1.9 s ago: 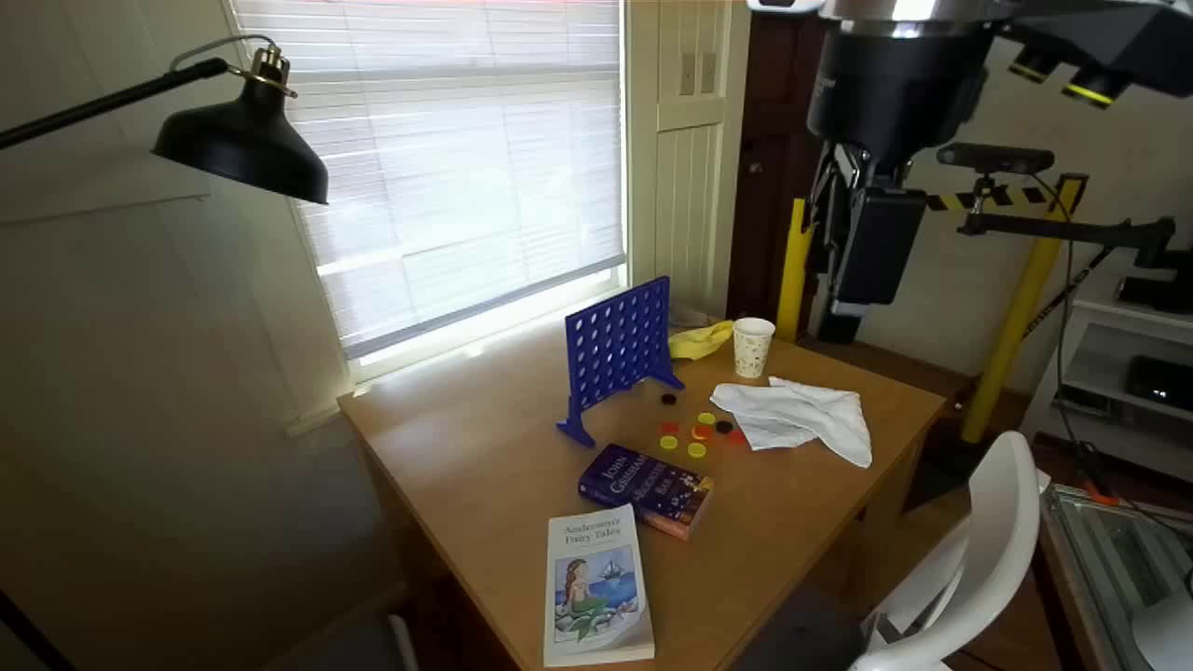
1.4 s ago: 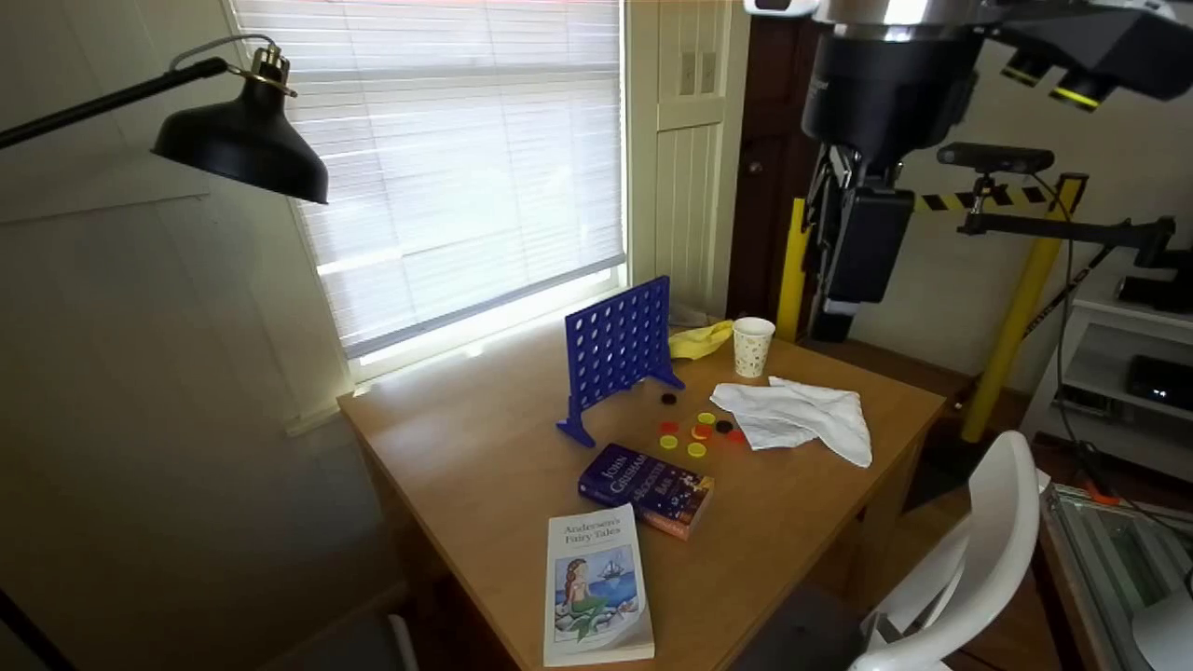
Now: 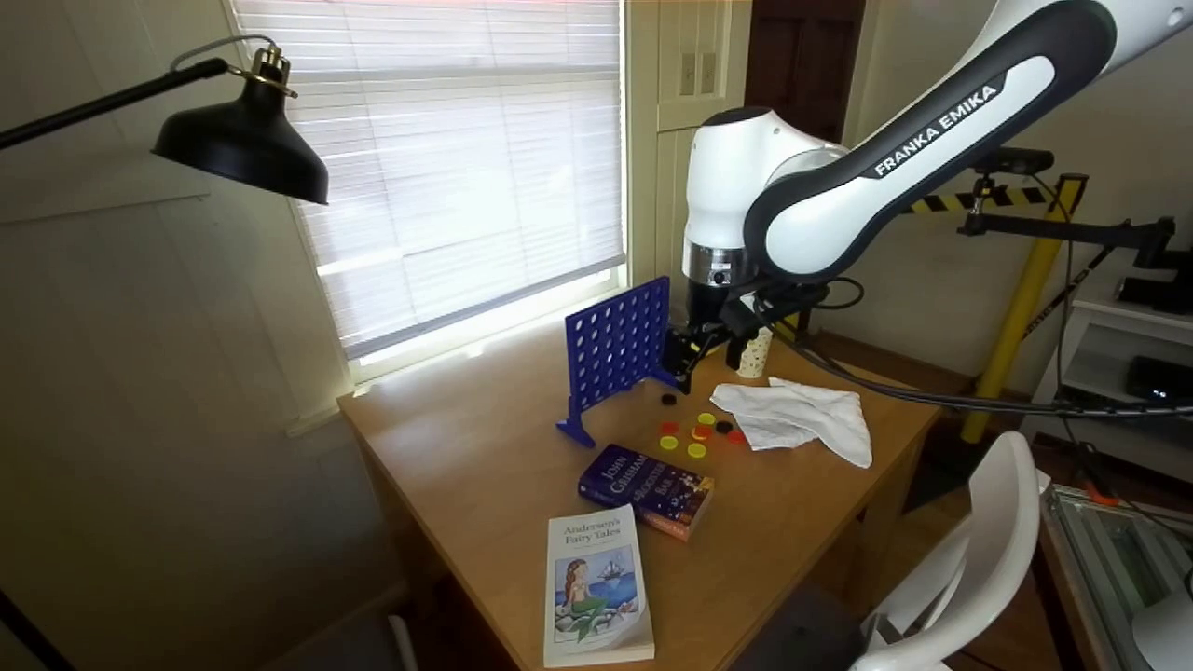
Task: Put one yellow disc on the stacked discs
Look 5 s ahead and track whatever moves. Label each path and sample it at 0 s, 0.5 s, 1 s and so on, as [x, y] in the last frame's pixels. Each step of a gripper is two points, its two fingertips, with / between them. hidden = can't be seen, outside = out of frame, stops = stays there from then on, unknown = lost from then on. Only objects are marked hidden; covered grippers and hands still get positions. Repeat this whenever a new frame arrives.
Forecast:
gripper: [731, 366]/[686, 389] [722, 371]/[677, 390] [711, 396]/[670, 410] [704, 410]/[663, 422] [700, 410]/[660, 422] [690, 421]/[652, 436] [680, 431]/[648, 446] [673, 436]/[648, 448] [669, 436]/[655, 443] [666, 436]/[654, 442] [667, 409]/[654, 415]

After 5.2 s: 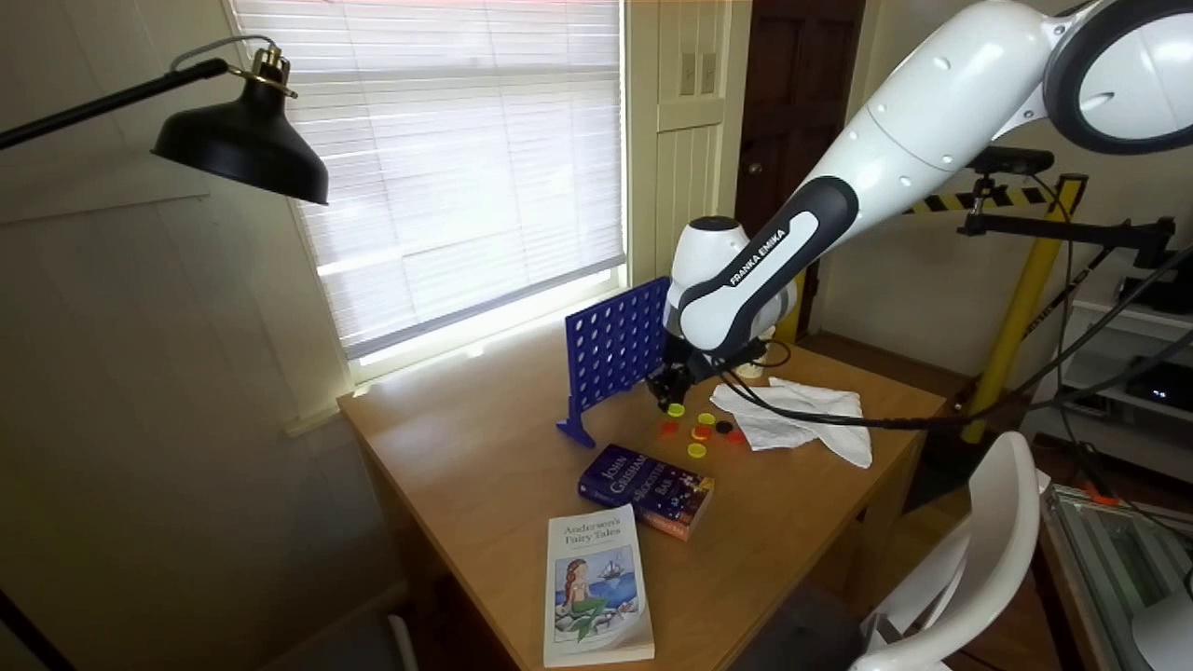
yellow disc: [675, 410] [697, 412] [701, 416] [704, 420] stops
gripper: [676, 402]/[664, 408] [697, 404]/[685, 410] [703, 409]/[691, 415] [707, 417]/[694, 423] [705, 417]/[693, 423] [705, 419]/[693, 425] [705, 420]/[691, 427] [710, 404]/[678, 420] [737, 383]/[702, 402] [746, 378]/[710, 397] [730, 395]/[691, 411]

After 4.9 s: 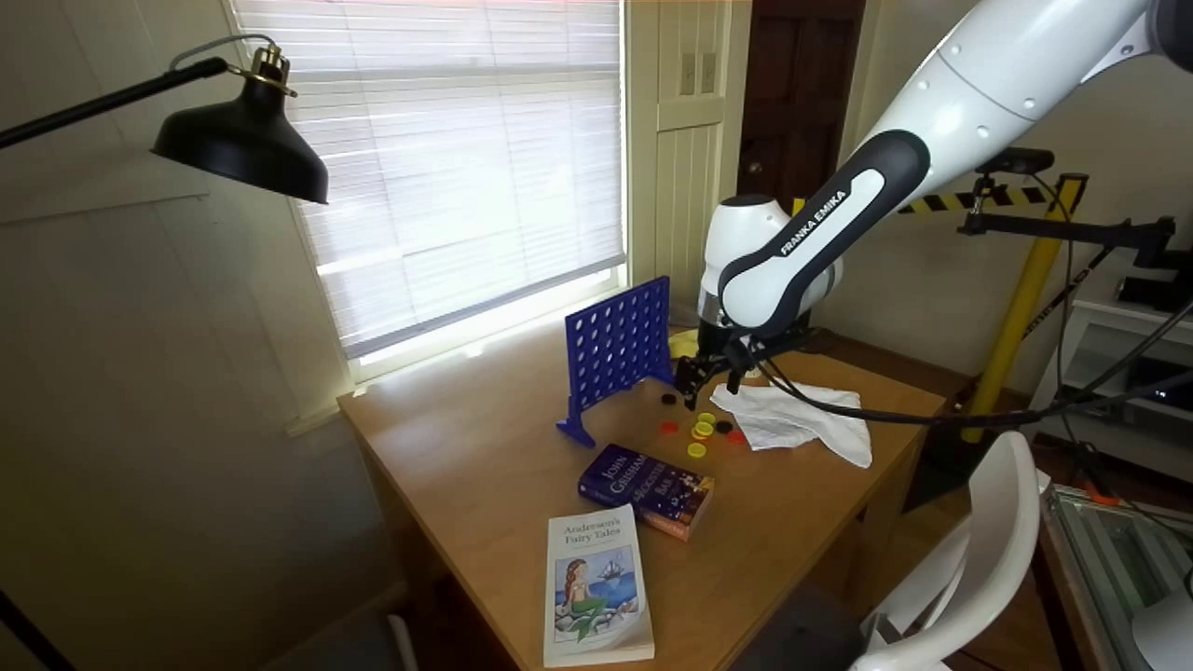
gripper: [730, 391]/[692, 407] [724, 411]/[685, 424] [721, 416]/[682, 429] [714, 423]/[675, 435] [713, 428]/[675, 440] [709, 430]/[678, 440] [708, 427]/[678, 438] [714, 428]/[686, 440] [708, 430]/[688, 439] stops

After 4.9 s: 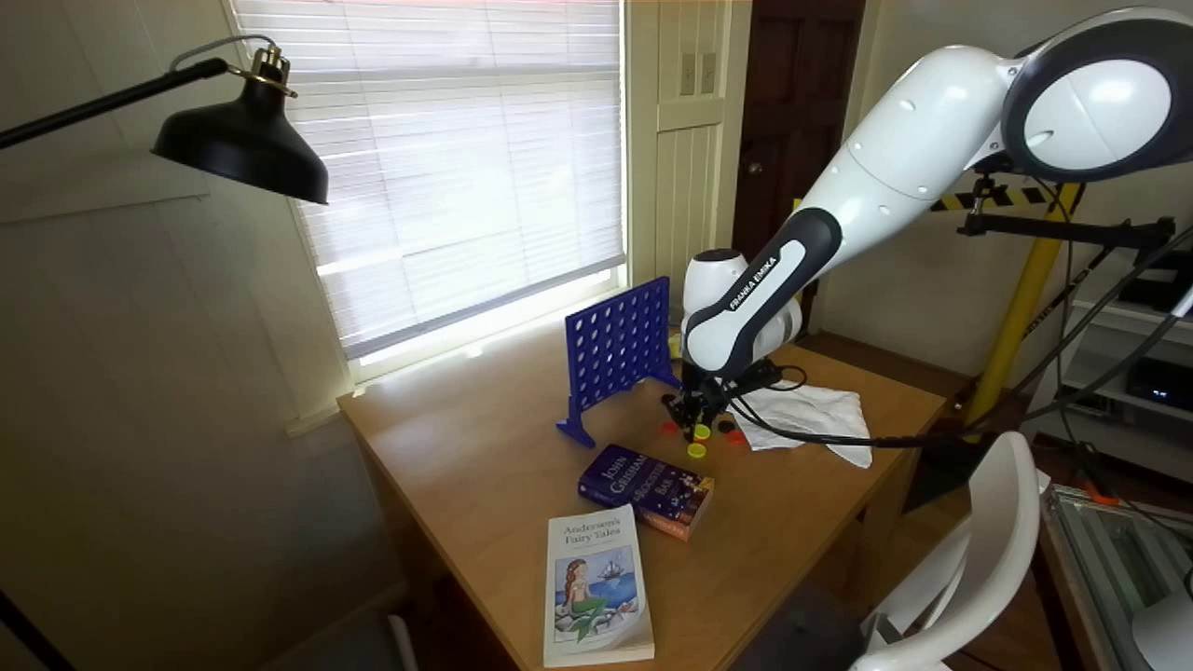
gripper: [705, 431]/[690, 437] [705, 431]/[690, 437] [712, 434]/[698, 441] [713, 434]/[699, 441] [719, 427]/[691, 441] [718, 411]/[685, 431] [727, 390]/[711, 417] [725, 392]/[729, 422] [724, 394]/[730, 424] [700, 400]/[720, 428] [699, 412]/[727, 437]

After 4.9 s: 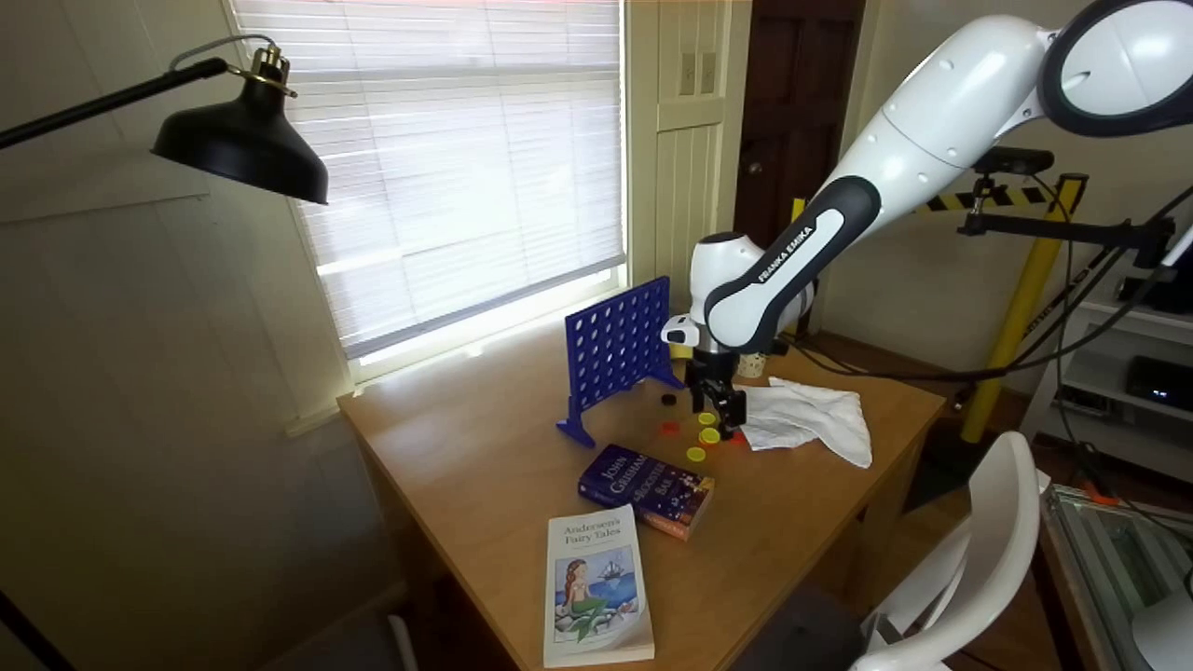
gripper: [700, 411]/[727, 436] [696, 415]/[724, 440] [694, 420]/[722, 447] [697, 417]/[724, 445] [699, 420]/[725, 448] [703, 424]/[725, 449] [705, 430]/[725, 453] stops

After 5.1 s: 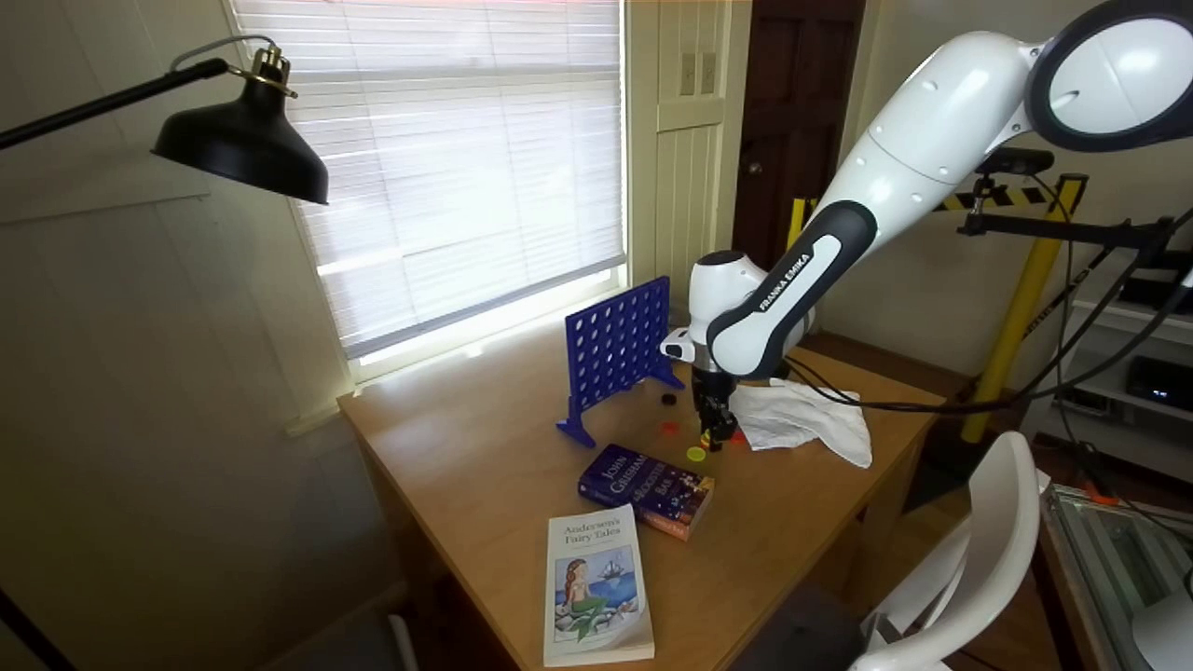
gripper: [708, 435]/[716, 448] [708, 435]/[716, 447] [706, 431]/[718, 450] [701, 416]/[724, 446] [710, 414]/[724, 443] [718, 411]/[713, 437] [723, 409]/[700, 429] [717, 403]/[689, 421] [722, 406]/[692, 423] [725, 411]/[692, 426] [721, 419]/[688, 435]

